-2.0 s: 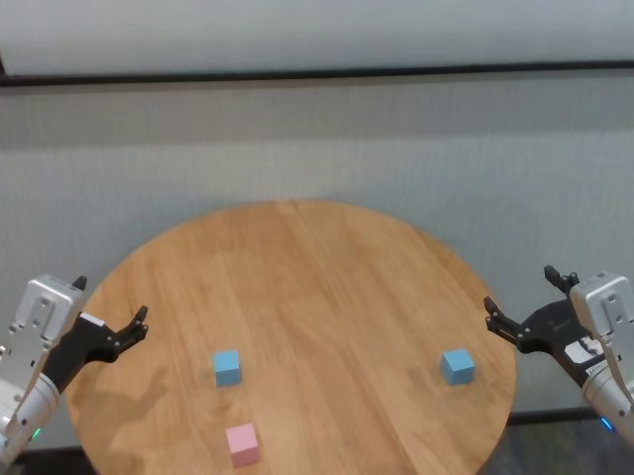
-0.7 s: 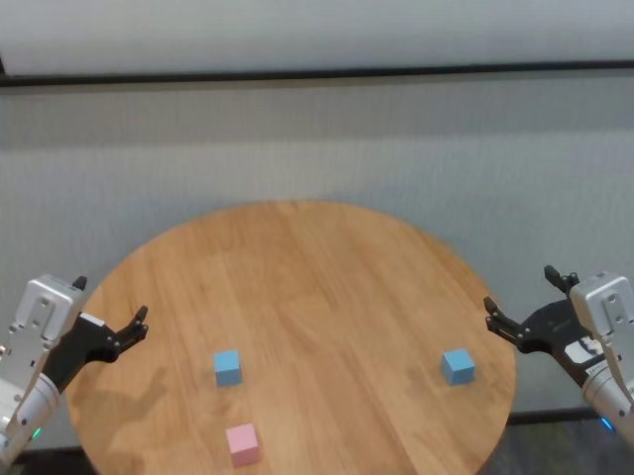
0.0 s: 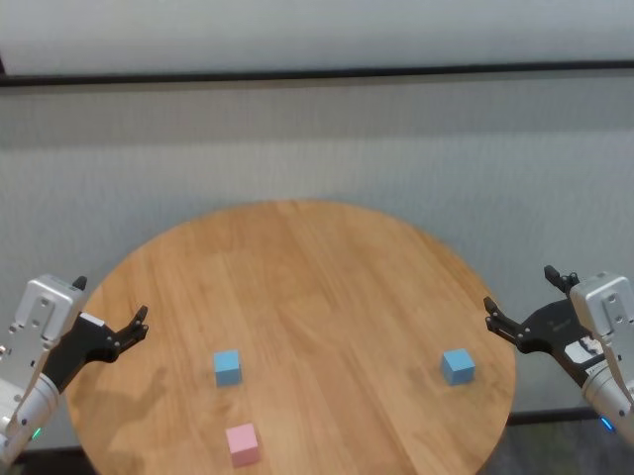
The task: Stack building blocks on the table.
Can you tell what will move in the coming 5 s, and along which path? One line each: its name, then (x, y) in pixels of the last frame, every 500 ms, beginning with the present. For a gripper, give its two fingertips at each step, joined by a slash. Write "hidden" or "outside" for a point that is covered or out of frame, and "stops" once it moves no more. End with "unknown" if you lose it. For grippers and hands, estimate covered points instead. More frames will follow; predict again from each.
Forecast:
robot's left gripper: (82, 271)/(139, 300) (67, 276)/(124, 308) (69, 305)/(121, 346) (144, 346)/(187, 398) (201, 364)/(239, 419) (216, 371)/(251, 425) (222, 377)/(256, 429) (226, 388)/(258, 439) (226, 399)/(258, 448) (227, 399)/(259, 447) (224, 394)/(257, 442)

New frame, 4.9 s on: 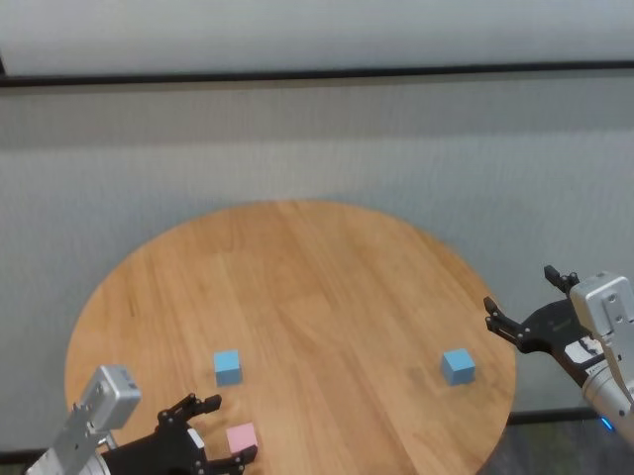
pink cube: (243, 445) (243, 445) (243, 445) (243, 445) (243, 445) (243, 445) (243, 446) (244, 446) (245, 447) (243, 423) (251, 378)
robot's left gripper: (225, 395)/(258, 442) (225, 395)/(259, 443) (230, 400)/(263, 449) (234, 405)/(267, 454) (236, 408)/(268, 457) (237, 412)/(269, 461) (239, 413)/(270, 462) (243, 419)/(269, 459) (246, 424)/(263, 450) (245, 404)/(258, 423) (251, 361)/(266, 379)

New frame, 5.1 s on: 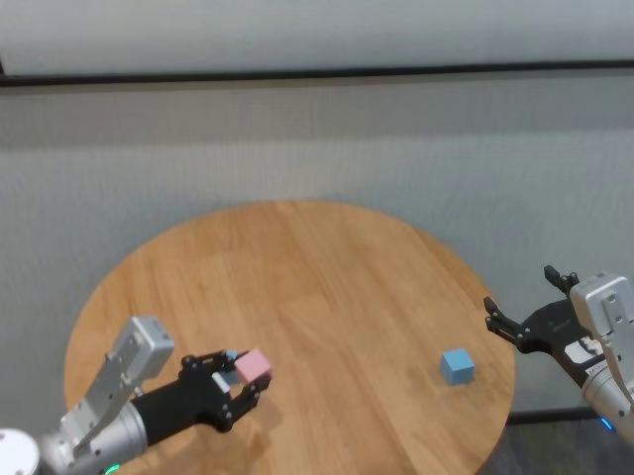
pink cube: (254, 368) (275, 347) (295, 347) (305, 345) (306, 343) (307, 343) (310, 348) (313, 353) stops
robot's left gripper: (255, 353)/(269, 371) (275, 332)/(290, 350) (295, 330)/(309, 348) (304, 326)/(319, 344) (304, 322)/(319, 339) (308, 328)/(322, 344) (313, 336)/(327, 352) (312, 335)/(327, 353) (301, 323)/(325, 350) (269, 294)/(304, 332) (234, 282)/(272, 325)

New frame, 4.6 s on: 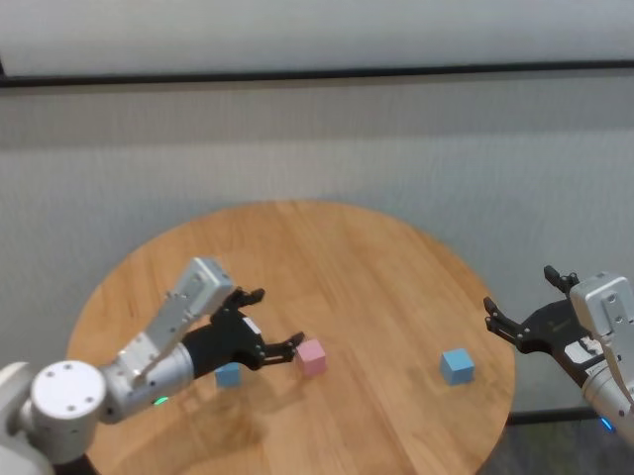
robot's left gripper: (261, 289)/(297, 328) (230, 283)/(268, 325) stops
robot's right gripper: (488, 299)/(543, 271) (488, 298)/(543, 271) (480, 297)/(535, 268) (460, 305)/(512, 278) (447, 313)/(500, 292) (439, 313)/(493, 295) (437, 324)/(492, 309) (433, 340)/(488, 323) (435, 346)/(491, 330) (431, 352)/(486, 336) (430, 361)/(485, 344)

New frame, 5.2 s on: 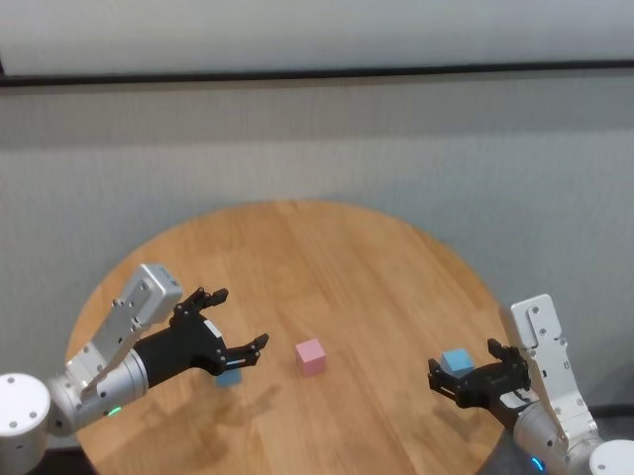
robot's right gripper: (431, 363)/(485, 346) (432, 367)/(485, 350) (433, 371)/(487, 354) (431, 375)/(484, 359) (429, 378)/(481, 361) (428, 374)/(480, 358) (426, 373)/(478, 357) (426, 374)/(478, 358) (426, 375)/(478, 359) (428, 374)/(476, 360) (435, 371)/(469, 361)

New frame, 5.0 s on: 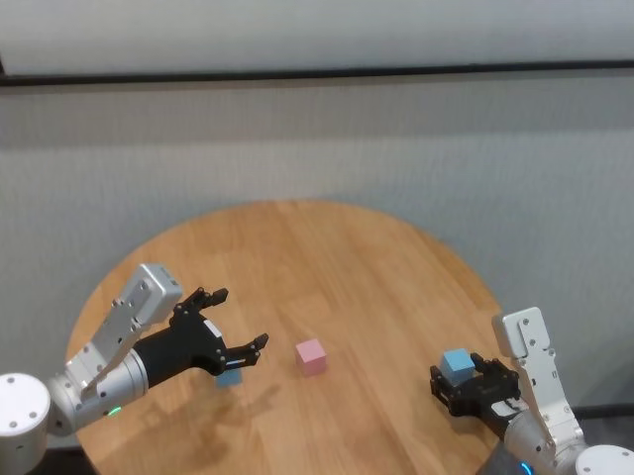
blue cube: (458, 366) (455, 366) (447, 335) (385, 322) (346, 321) (326, 327) (317, 332) (315, 336) (317, 338) stops
robot's right gripper: (435, 371)/(469, 361) (442, 365)/(463, 359) (424, 341)/(443, 334) (372, 323)/(389, 315) (335, 325)/(352, 316) (314, 333)/(331, 323) (306, 338)/(322, 328) (304, 343)/(321, 332) (304, 345)/(321, 334) stops

